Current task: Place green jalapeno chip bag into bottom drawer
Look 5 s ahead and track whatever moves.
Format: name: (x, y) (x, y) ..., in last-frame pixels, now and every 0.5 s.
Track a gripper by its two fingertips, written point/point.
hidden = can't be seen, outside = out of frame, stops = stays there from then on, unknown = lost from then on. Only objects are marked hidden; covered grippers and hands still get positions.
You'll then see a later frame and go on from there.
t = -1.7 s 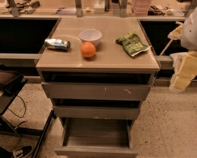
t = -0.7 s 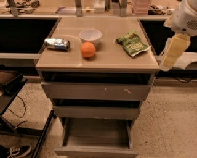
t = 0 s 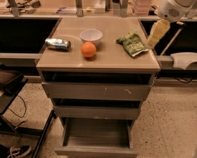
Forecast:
robot gripper: (149, 48)/(148, 41) (141, 52)/(142, 46) (139, 54)/(140, 47) (135, 53)/(136, 46) (132, 47)/(133, 41) (130, 44)/(132, 37) (130, 46)/(131, 39) (125, 53)/(128, 44) (123, 56)/(127, 46) (123, 54)/(126, 48) (130, 50)/(131, 45)

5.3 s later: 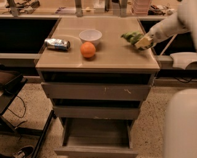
green jalapeno chip bag: (139, 40) (160, 25) (182, 9) (182, 11) (178, 32) (170, 62) (158, 91) (157, 93) (153, 94) (138, 109) (132, 117)
robot gripper: (136, 46)/(137, 42) (153, 34)/(155, 29) (171, 21)/(173, 15) (173, 24)/(175, 18) (170, 43)/(171, 37) (162, 71)/(163, 65) (149, 96)/(150, 91) (148, 97)/(149, 92) (144, 98)/(146, 93) (130, 111)/(132, 108) (125, 118)/(127, 115)

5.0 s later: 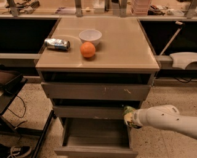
green jalapeno chip bag: (132, 117) (131, 121) (129, 126) (127, 128) (125, 129) (122, 131) (116, 130) (116, 129) (115, 130) (114, 131) (114, 131)
robot gripper: (125, 118)/(127, 115) (124, 122)/(126, 118) (123, 125)/(125, 122) (121, 126)/(123, 123) (119, 126)/(122, 123) (116, 128)/(119, 125) (110, 127)/(113, 124) (111, 126)/(114, 124) (110, 129)/(114, 125) (108, 131)/(113, 126) (108, 132)/(114, 126)

